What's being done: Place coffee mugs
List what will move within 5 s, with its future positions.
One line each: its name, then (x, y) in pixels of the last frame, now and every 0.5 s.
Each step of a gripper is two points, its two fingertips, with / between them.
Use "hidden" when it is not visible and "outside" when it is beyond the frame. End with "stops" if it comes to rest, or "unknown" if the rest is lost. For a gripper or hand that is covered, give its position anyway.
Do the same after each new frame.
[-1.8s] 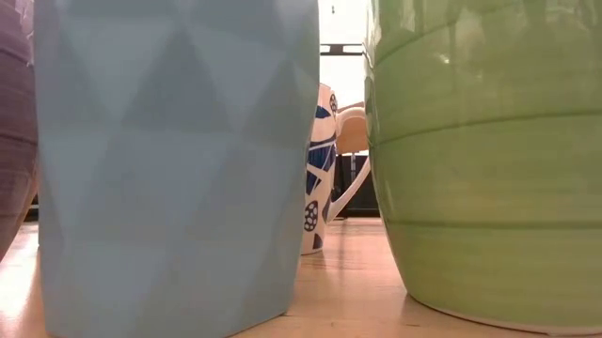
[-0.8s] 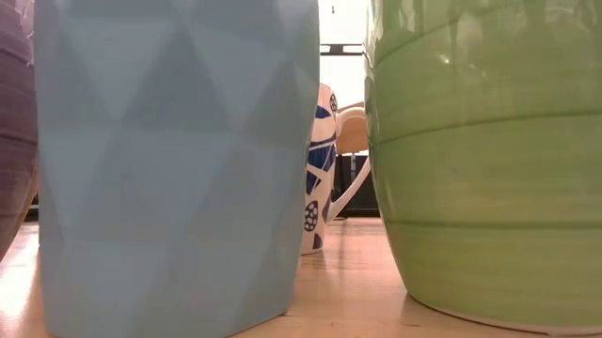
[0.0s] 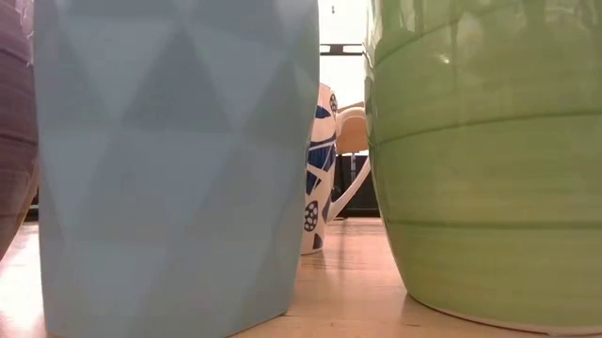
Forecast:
orange mug: hidden hidden hidden (330, 84) (333, 95) (335, 102) stops
black robot gripper: outside outside outside (305, 79)/(315, 75) (306, 90)/(316, 87) (303, 97)/(319, 94) (293, 91)/(324, 87) (288, 69)/(324, 66) outside outside outside

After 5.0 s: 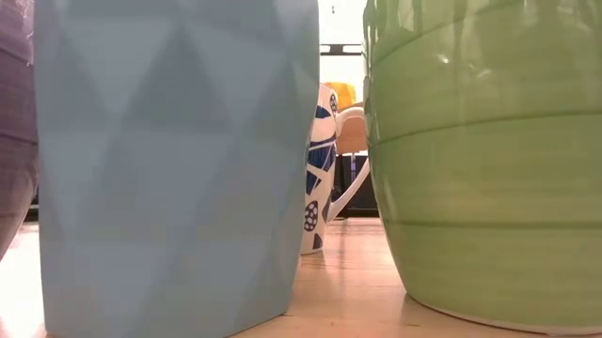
white mug with blue pattern: (293, 168) (293, 168) (293, 168) (297, 135) (301, 101) (305, 68) (331, 59) (357, 49) (373, 51) (346, 71) (351, 75)
black robot gripper: outside outside (243, 90)/(292, 84) (248, 69)/(285, 64) (253, 49)/(278, 44) (259, 28)/(272, 24) (295, 45)/(307, 39) (332, 62)/(342, 53) (359, 88)/(369, 77) (336, 73)/(343, 64) (339, 71)/(346, 62)

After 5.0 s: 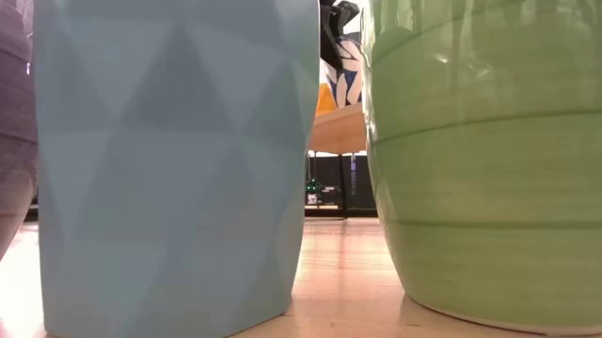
white mug with blue pattern: (351, 75) (357, 80) (364, 85) stops
black robot gripper: (339, 71)/(346, 62) (347, 75)/(355, 65) (356, 79)/(364, 69) (356, 81)/(368, 69) (356, 84)/(373, 69) (355, 84)/(375, 67) (353, 73)/(374, 57) outside outside outside outside

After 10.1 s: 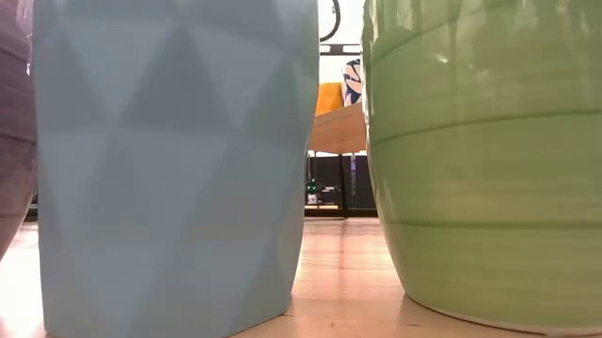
dark teal faceted mug: hidden hidden hidden hidden hidden hidden (299, 47) (343, 49) (346, 54) (351, 41) (365, 18)

